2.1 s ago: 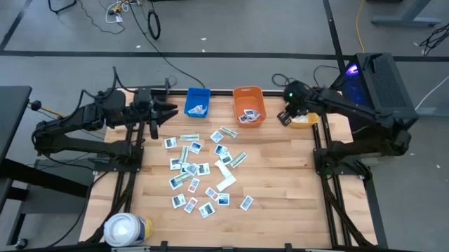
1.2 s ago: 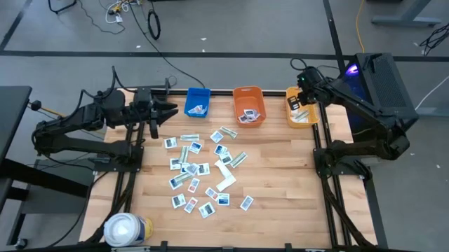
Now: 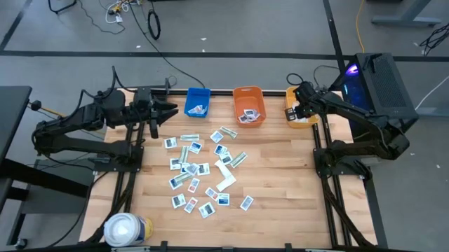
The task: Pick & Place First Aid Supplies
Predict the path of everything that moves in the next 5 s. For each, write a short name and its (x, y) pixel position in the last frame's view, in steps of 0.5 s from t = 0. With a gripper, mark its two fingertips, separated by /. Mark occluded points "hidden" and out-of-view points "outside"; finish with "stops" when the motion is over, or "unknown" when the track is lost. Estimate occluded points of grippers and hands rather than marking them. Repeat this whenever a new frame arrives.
robot's left gripper: (178, 106)/(179, 110) (178, 106)/(179, 110) (178, 107)/(179, 112) (180, 109)/(181, 114) (184, 119)/(184, 123) (191, 131)/(191, 136) stops
robot's right gripper: (298, 114)/(300, 113) (291, 113)/(299, 111) (273, 112)/(279, 109) (260, 131)/(263, 126) (258, 157)/(259, 150) (254, 168)/(254, 160) (257, 192)/(252, 183) (256, 204)/(246, 193) (253, 206)/(242, 196) (254, 208)/(243, 198) (255, 207)/(246, 199)

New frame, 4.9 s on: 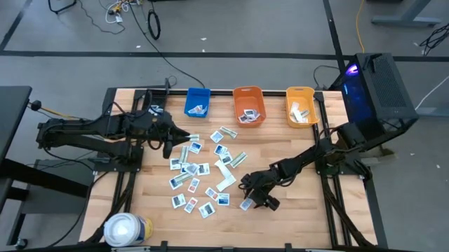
small ointment packet: (246, 204) (247, 205) (247, 204) (247, 202) (247, 200) (244, 195) (234, 181) (234, 157) (235, 154) (236, 152) (236, 149)
robot's left gripper: (190, 134)/(191, 139) (190, 134)/(191, 138) (190, 134)/(191, 138) (190, 134)/(191, 138) (191, 133)/(191, 137) (191, 133)/(191, 137) (192, 131)/(193, 135) (206, 133)/(205, 137) (219, 135)/(217, 141) (230, 138)/(226, 148) (239, 144)/(236, 152)
robot's right gripper: (255, 207)/(245, 198) (254, 206)/(247, 199) (252, 204)/(248, 200) (251, 203)/(249, 201) (250, 200)/(248, 198) (248, 195)/(246, 192) (240, 182)/(239, 179) (236, 157)/(236, 154) (239, 148)/(239, 146) (240, 152)/(239, 150) (241, 154)/(240, 152)

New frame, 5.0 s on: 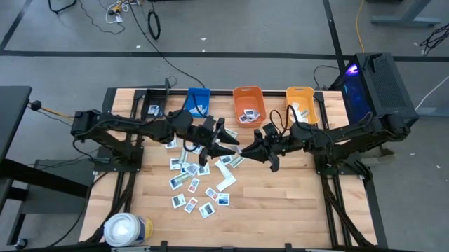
small ointment packet: (236, 149) (237, 149) (237, 147) (235, 143) (220, 113) (192, 95) (189, 95) (192, 95) (196, 94) (197, 98) hidden
robot's left gripper: (239, 144)/(236, 152) (238, 145)/(236, 150) (237, 147)/(237, 148) (235, 137)/(235, 137) (218, 109)/(218, 109) (190, 94)/(190, 94) (185, 93)/(185, 93) (190, 94)/(190, 94) (196, 92)/(196, 92) stops
robot's right gripper: (241, 154)/(240, 152) (241, 154)/(240, 152) (241, 154)/(240, 152) (244, 156)/(239, 147) (242, 156)/(238, 146) (239, 142)/(237, 133) (239, 131)/(238, 123) (240, 115)/(241, 108) (242, 107)/(242, 106) stops

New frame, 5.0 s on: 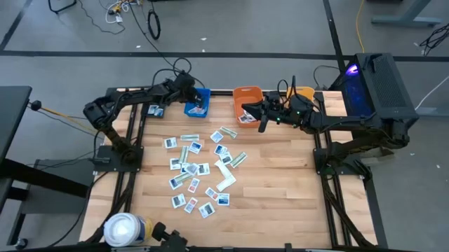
robot's left gripper: (195, 95)/(196, 95) (194, 95)/(200, 97) (203, 95)/(208, 99) (207, 96)/(210, 101) (208, 98)/(211, 104) (208, 108)/(210, 114) (205, 109)/(207, 115) stops
robot's right gripper: (242, 106)/(242, 105) (242, 106)/(242, 105) (241, 117)/(241, 117) (245, 138)/(245, 131) (244, 154)/(240, 143) (245, 162)/(240, 151) (244, 163)/(238, 153) (244, 163)/(239, 153) (244, 161)/(240, 155) stops

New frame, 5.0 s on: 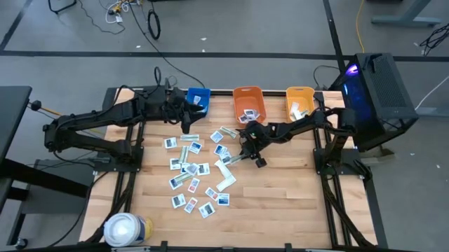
long wrapped adhesive bandage: (236, 159) (234, 155) (235, 150) (239, 134) (248, 114) (259, 97) hidden hidden hidden hidden hidden
robot's right gripper: (242, 159)/(240, 155) (240, 154)/(239, 153) (240, 152)/(240, 151) (241, 134)/(241, 133) (248, 118)/(248, 117) (272, 96)/(272, 95) (295, 103)/(295, 103) (295, 105)/(298, 104) (290, 107)/(301, 104) (263, 109)/(272, 103) (247, 134)/(250, 123)

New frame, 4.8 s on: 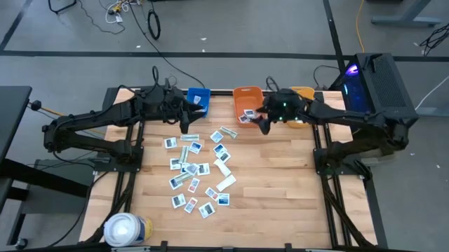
robot's left gripper: (203, 107)/(206, 113) (203, 107)/(206, 113) (203, 107)/(206, 113) (203, 107)/(206, 113) (203, 107)/(206, 113) (205, 117)/(207, 123) (206, 121)/(207, 128) (205, 121)/(207, 128) (205, 120)/(207, 127) (198, 116)/(199, 123) (195, 115)/(197, 122)
robot's right gripper: (250, 120)/(255, 112) (246, 152)/(245, 139) (238, 154)/(239, 140) (230, 152)/(233, 140) (223, 147)/(225, 137) (228, 167)/(225, 157) (232, 181)/(227, 169) (228, 158)/(230, 147) (225, 138)/(229, 128) (223, 127)/(227, 118) (219, 130)/(222, 120)

